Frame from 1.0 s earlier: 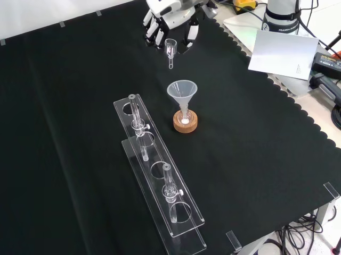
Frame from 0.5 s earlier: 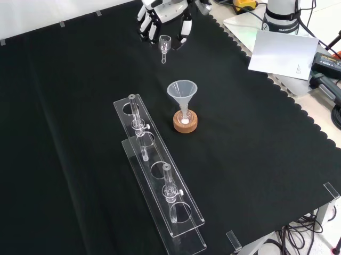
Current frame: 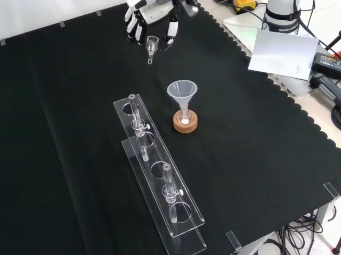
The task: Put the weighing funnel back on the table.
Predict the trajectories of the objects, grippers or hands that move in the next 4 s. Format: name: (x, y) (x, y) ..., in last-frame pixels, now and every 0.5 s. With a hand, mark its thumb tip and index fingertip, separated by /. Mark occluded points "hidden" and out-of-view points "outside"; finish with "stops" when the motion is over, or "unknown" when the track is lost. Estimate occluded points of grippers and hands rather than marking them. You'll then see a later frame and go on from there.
glass weighing funnel: (152, 47) (145, 64) (137, 80) (130, 97) (129, 101) (128, 104) (127, 108) stops
white robot hand: (161, 49)/(142, 46) (154, 65)/(135, 63) (147, 81)/(128, 80) (140, 96)/(120, 98) (140, 99)/(118, 102) (139, 102)/(116, 106) (139, 105)/(113, 110) (143, 98)/(112, 102) (147, 91)/(110, 94)

